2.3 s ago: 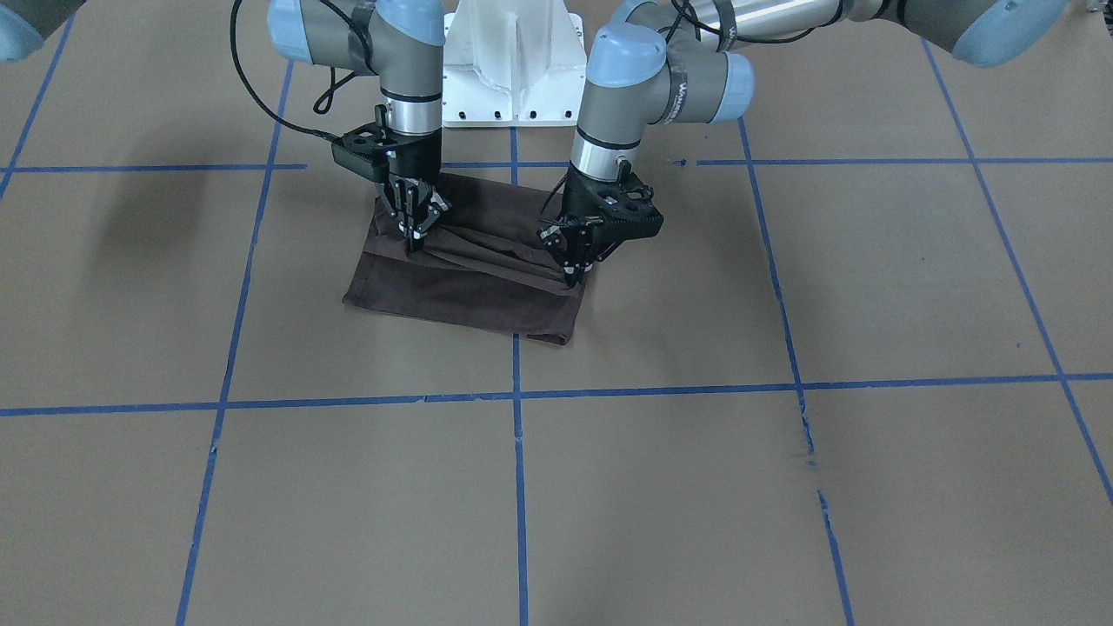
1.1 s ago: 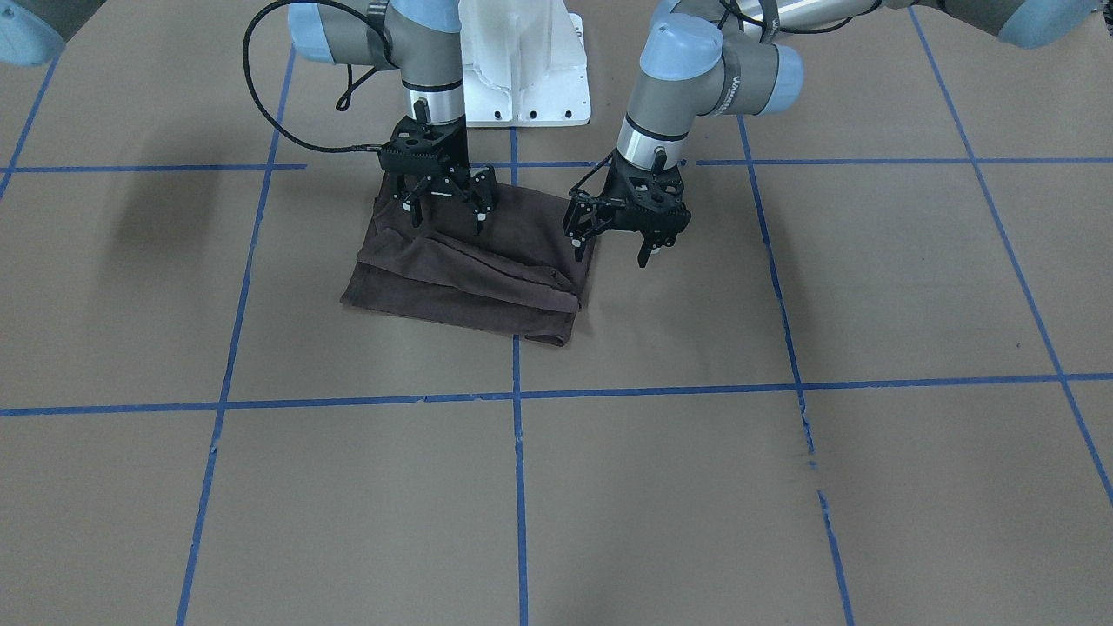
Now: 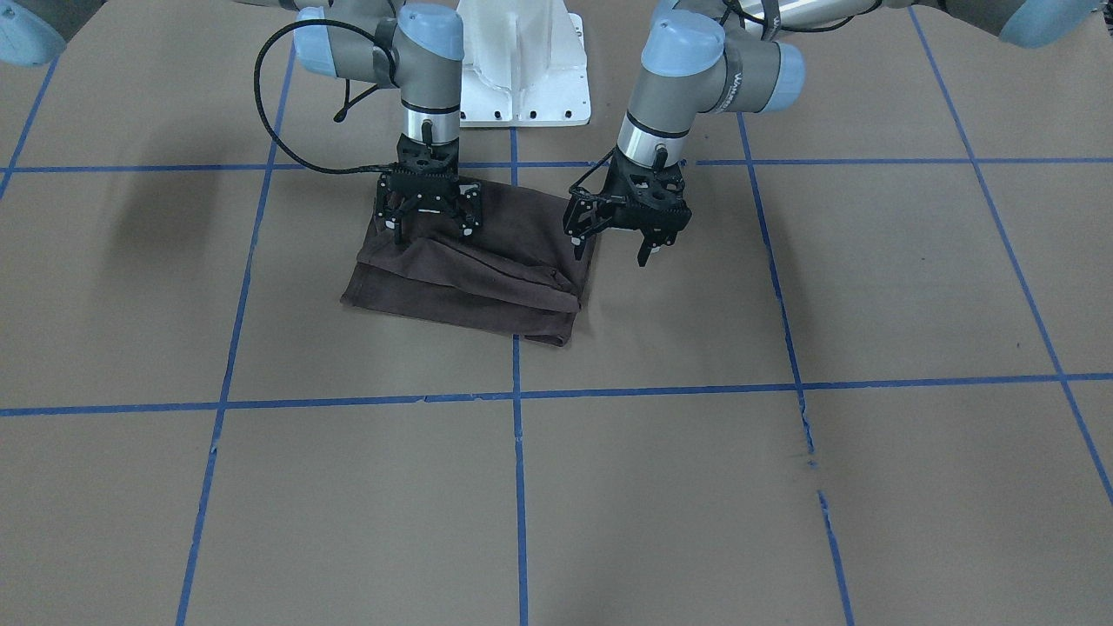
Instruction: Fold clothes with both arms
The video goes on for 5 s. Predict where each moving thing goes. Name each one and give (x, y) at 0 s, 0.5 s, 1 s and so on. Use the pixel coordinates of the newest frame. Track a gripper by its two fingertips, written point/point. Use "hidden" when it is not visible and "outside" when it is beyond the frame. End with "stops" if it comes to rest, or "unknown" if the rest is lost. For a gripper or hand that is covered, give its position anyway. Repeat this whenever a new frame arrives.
robot's left gripper: (638, 265)/(580, 258) (636, 263)/(578, 257) (632, 262)/(574, 256) (617, 277)/(560, 273) (608, 283)/(552, 280) (599, 290)/(542, 287) (598, 317)/(541, 317) (614, 365)/(554, 367) (613, 347)/(552, 346) (593, 329)/(543, 331) (579, 336)/(538, 340)
robot's right gripper: (458, 248)/(401, 243) (416, 305)/(356, 294) (355, 370)/(292, 352) (383, 362)/(319, 352) stops

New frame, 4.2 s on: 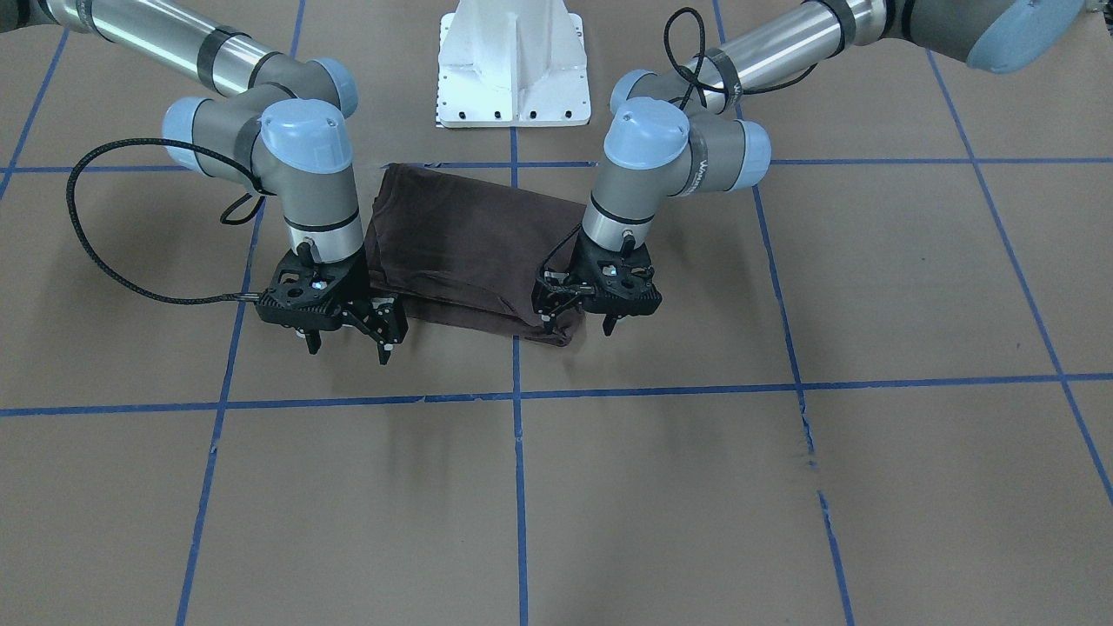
dark brown garment: (471, 256) (471, 256) (471, 256) (478, 259) (490, 265) (502, 272) (515, 278) stops
robot's left gripper: (605, 332)/(549, 331) (584, 335)/(541, 338) (570, 336)/(540, 340) (558, 336)/(549, 337) (578, 342)/(576, 342) (620, 345)/(618, 346) (647, 350)/(621, 352) (713, 334)/(650, 328) (726, 327)/(663, 319) stops
robot's right gripper: (383, 360)/(320, 351) (382, 360)/(319, 351) (381, 360)/(318, 351) (381, 360)/(317, 350) (381, 359)/(318, 350) (382, 358)/(318, 349) (386, 353)/(322, 345) (424, 317)/(361, 314) (427, 306)/(364, 306) (411, 327)/(348, 326) (383, 392)/(316, 384)

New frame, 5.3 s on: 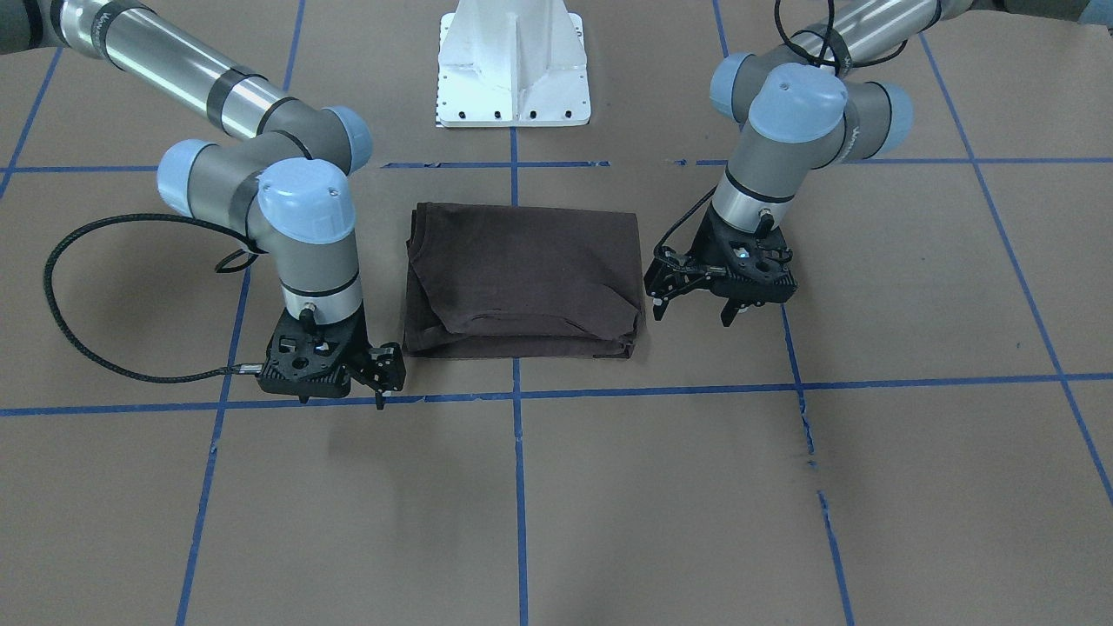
robot's left gripper: (722, 323)/(660, 317) (781, 301)/(718, 290) (956, 267)/(883, 251) outside/(1044, 225) outside/(1101, 193) outside/(1111, 181) outside/(1108, 170) stops
robot's right gripper: (376, 404)/(307, 398) (200, 361)/(123, 370) outside outside outside outside stops

